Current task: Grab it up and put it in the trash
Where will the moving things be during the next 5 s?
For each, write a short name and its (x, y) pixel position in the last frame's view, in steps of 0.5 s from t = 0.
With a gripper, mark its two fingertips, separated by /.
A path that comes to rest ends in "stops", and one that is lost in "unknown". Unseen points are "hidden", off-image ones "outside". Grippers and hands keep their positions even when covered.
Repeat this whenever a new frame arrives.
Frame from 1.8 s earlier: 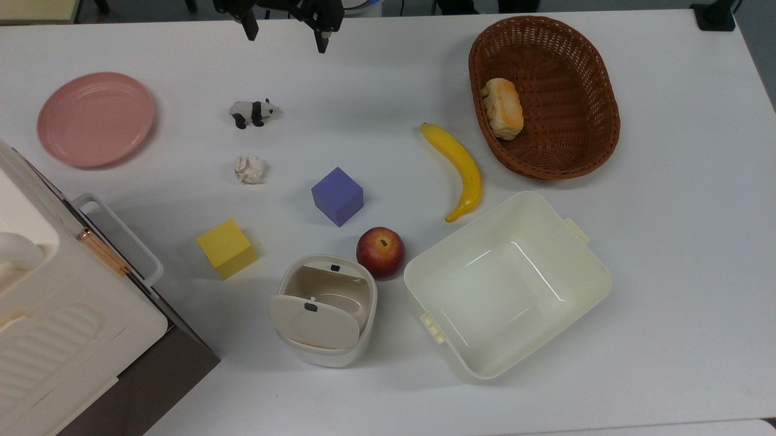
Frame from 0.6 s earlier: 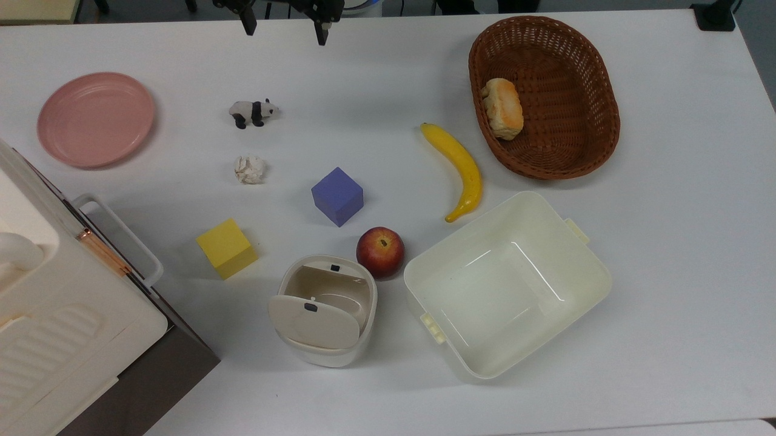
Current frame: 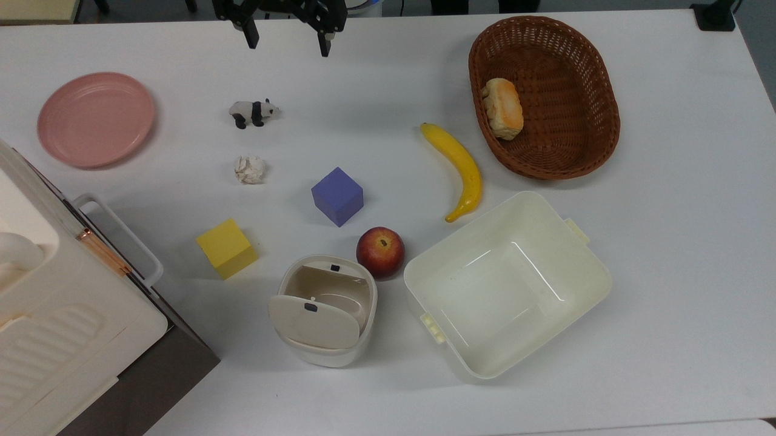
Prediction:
gripper: (257, 44)/(323, 51) (255, 42)/(323, 46) (218, 34)/(283, 43) (180, 63)/(233, 84) (200, 73)/(247, 94) (191, 78)/(239, 100) (194, 100)/(239, 122) (204, 130)/(251, 151) (216, 148)/(264, 168) (221, 154)/(267, 173) (225, 158)/(271, 176)

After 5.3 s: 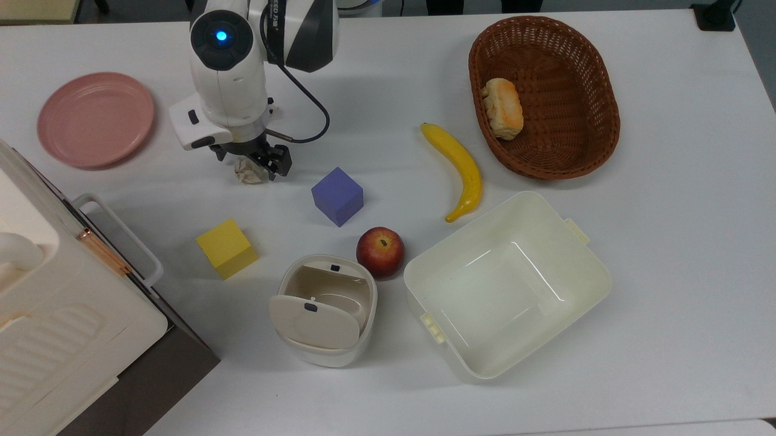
crumpled white paper ball: (250, 171) (248, 171) (242, 171) (237, 174) (208, 186) (246, 203) (297, 242) (309, 278) (318, 291) hidden hidden
gripper: (224, 158)/(271, 176) (224, 161)/(267, 177) (236, 174)/(249, 179) (233, 177)/(243, 181) (204, 192)/(216, 197) (236, 206)/(250, 210) (290, 254)/(305, 256) (299, 290)/(317, 292) (293, 292)/(331, 297) (283, 284)/(350, 292) (278, 175)/(345, 192)

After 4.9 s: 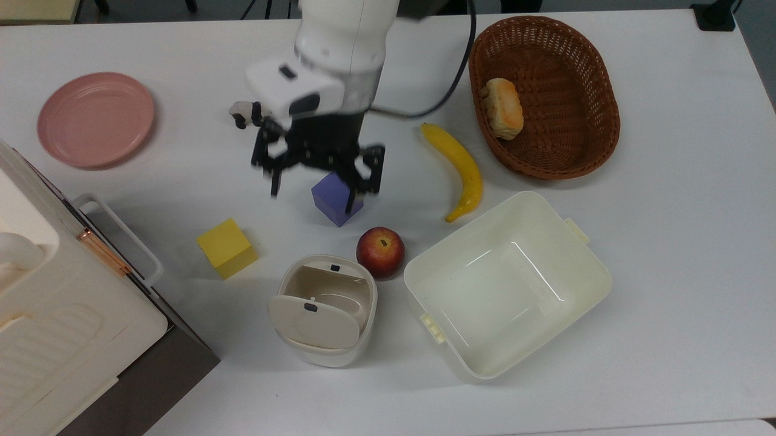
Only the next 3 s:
gripper: (277, 198)/(345, 214) (295, 59)/(360, 77) (254, 19)/(321, 30) (264, 25)/(330, 33) (263, 26)/(329, 33) (272, 32)/(338, 38) (282, 33)/(348, 38)

